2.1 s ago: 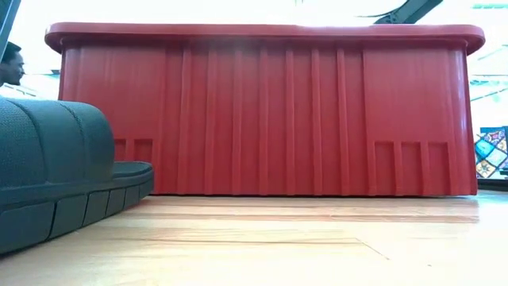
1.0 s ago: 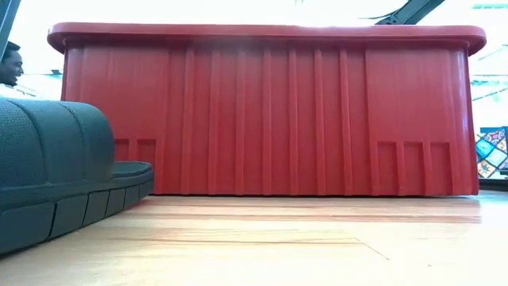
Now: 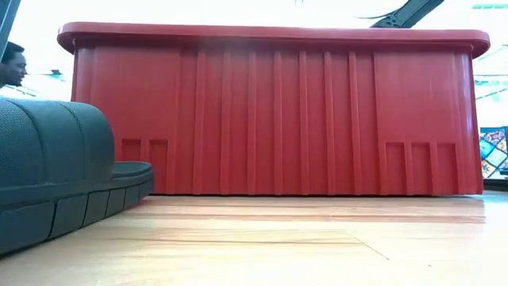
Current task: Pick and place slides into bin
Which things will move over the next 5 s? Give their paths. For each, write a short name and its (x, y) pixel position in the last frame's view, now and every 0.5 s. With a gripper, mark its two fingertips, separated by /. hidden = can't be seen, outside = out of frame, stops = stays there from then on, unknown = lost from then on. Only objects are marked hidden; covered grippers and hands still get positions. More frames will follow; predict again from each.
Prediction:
right gripper: outside outside outside outside (346, 22)/(340, 7) (405, 11)/(409, 10) (403, 14)/(408, 12) (397, 22)/(402, 21) (400, 11)/(405, 10) outside outside

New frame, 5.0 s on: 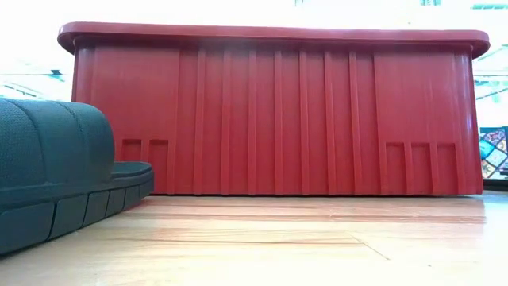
black slide sandal: (60, 168) (60, 168) (60, 168) (63, 169) (66, 170) (68, 170) (67, 170) (69, 169) (79, 119) (94, 21) hidden
left gripper: outside outside outside outside outside (45, 144)/(5, 96) (37, 149)/(2, 101) (36, 155)/(7, 119) (33, 151)/(12, 127) outside outside

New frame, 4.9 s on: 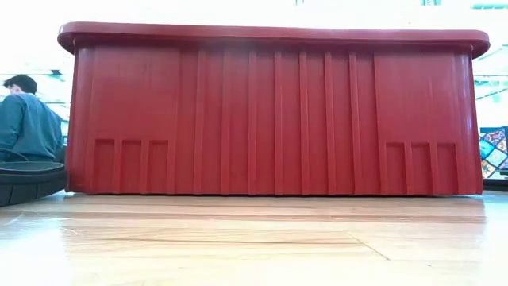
black slide sandal: hidden hidden hidden (299, 15) (317, 25) hidden hidden hidden hidden hidden hidden
left gripper: outside outside outside (285, 27)/(291, 15) (300, 46)/(306, 33) (291, 84)/(297, 72) (286, 109)/(293, 95) (287, 112)/(296, 93) (287, 115)/(298, 91) (287, 114)/(300, 86) (288, 107)/(301, 79)

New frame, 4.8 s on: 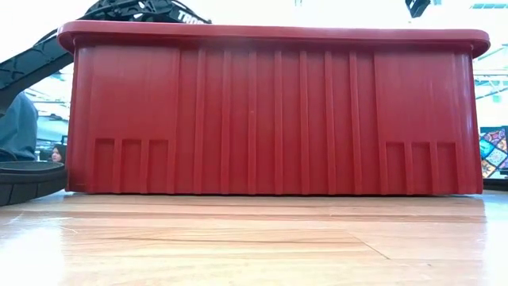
left gripper: (287, 113)/(300, 83) (290, 99)/(302, 71) (294, 83)/(306, 57) (294, 80)/(306, 54) (310, 55)/(320, 35) outside outside outside outside outside outside
right gripper: (413, 17)/(418, 17) (413, 18)/(419, 17) (413, 19)/(419, 18) (413, 20)/(419, 19) (413, 21)/(420, 20) (413, 20)/(419, 20) (410, 17)/(416, 16) (411, 18)/(416, 17) (412, 22)/(418, 21) (399, 14)/(405, 13) (373, 16)/(378, 15)

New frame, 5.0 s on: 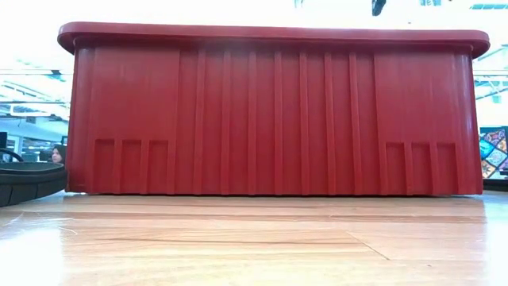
black slide sandal: (29, 182) (29, 182) (29, 182) (29, 182) (29, 182) (29, 182) (29, 182) (29, 182) (29, 182) (13, 91) (18, 28)

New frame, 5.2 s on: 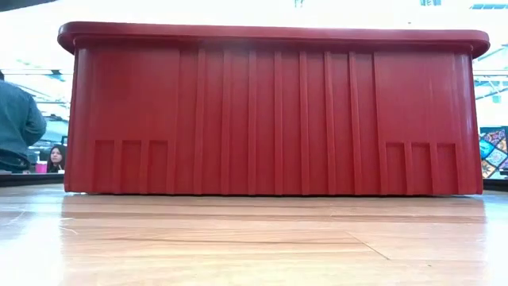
black slide sandal: (20, 2) (177, 11) (232, 20) (237, 22) hidden hidden hidden hidden hidden hidden hidden
left gripper: outside outside (220, 23)/(226, 11) (226, 51)/(234, 39) (234, 93)/(242, 81) (238, 109)/(245, 97) (236, 112)/(245, 99) (233, 116)/(247, 97) (231, 119)/(250, 96) (230, 119)/(250, 95) (233, 107)/(253, 84)

